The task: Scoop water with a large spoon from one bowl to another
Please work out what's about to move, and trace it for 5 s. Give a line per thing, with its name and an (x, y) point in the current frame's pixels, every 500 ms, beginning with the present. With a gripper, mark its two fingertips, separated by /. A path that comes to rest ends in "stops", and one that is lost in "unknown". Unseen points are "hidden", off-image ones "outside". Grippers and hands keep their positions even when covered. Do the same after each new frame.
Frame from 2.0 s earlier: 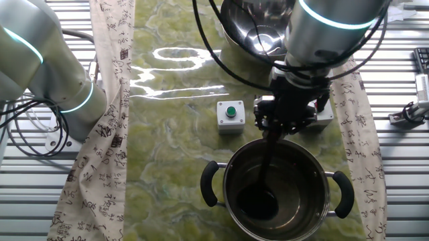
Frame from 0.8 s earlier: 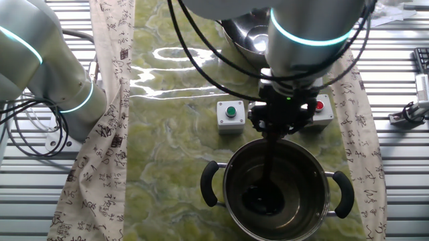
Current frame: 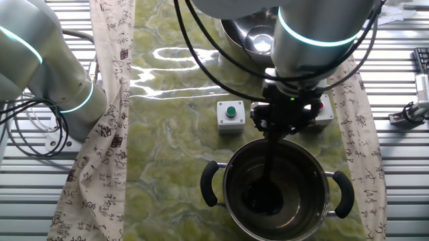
black ladle: (265, 176) (270, 170) (269, 169) (270, 166) (271, 163) (270, 154) (267, 142) (262, 131) (260, 123) (256, 115) (252, 108)
gripper: (269, 134)/(278, 135) (275, 127)/(284, 128) (276, 125)/(285, 126) (278, 122)/(287, 123) (280, 117)/(290, 119) (280, 110)/(289, 112) (279, 99)/(288, 102) (276, 88)/(285, 91) (273, 79)/(282, 82) (270, 72)/(279, 75) (266, 64)/(274, 68)

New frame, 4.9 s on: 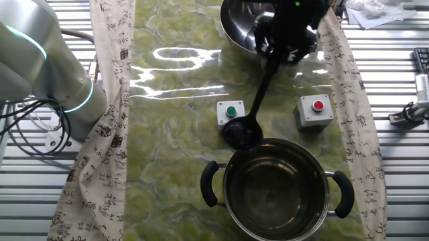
black ladle: (253, 109) (247, 102) (247, 102) (248, 102) (249, 102) (247, 102) (249, 103) (249, 102) (249, 90) (245, 70) (242, 58)
gripper: (266, 65)/(275, 69) (262, 59)/(271, 62) (262, 58)/(270, 61) (262, 58)/(271, 61) (262, 58)/(271, 61) (261, 59)/(270, 62) (261, 58)/(270, 61) (262, 58)/(271, 61) (262, 43)/(271, 46) (260, 27)/(268, 31) (257, 18)/(265, 22)

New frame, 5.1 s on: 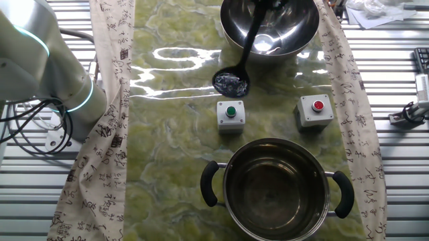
black ladle: (241, 56) (236, 46) (231, 38) (230, 37) (231, 38) (232, 38) (232, 37) (232, 37) (233, 37) (237, 32) (243, 26)
gripper: (256, 16)/(264, 19) (251, 6)/(258, 9) outside/(252, 2) outside/(251, 0) outside/(251, 0) outside/(251, 0) outside outside/(251, 0) outside outside outside

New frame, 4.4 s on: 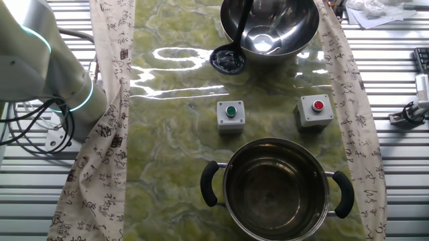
black ladle: (235, 33) (242, 27) (249, 21) (255, 15) (261, 9) (267, 8) (270, 9) (273, 9) (275, 9) stops

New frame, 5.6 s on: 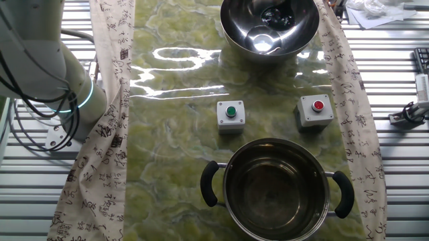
black ladle: (280, 11) (284, 12) (288, 12) (290, 11) (291, 11) stops

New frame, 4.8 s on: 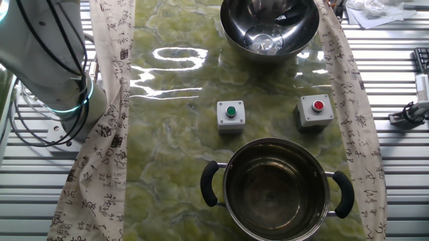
black ladle: (294, 9) (293, 9) (287, 9) (280, 9) (277, 8) (278, 16) (276, 34) (278, 34) (285, 27) (287, 29) (290, 29)

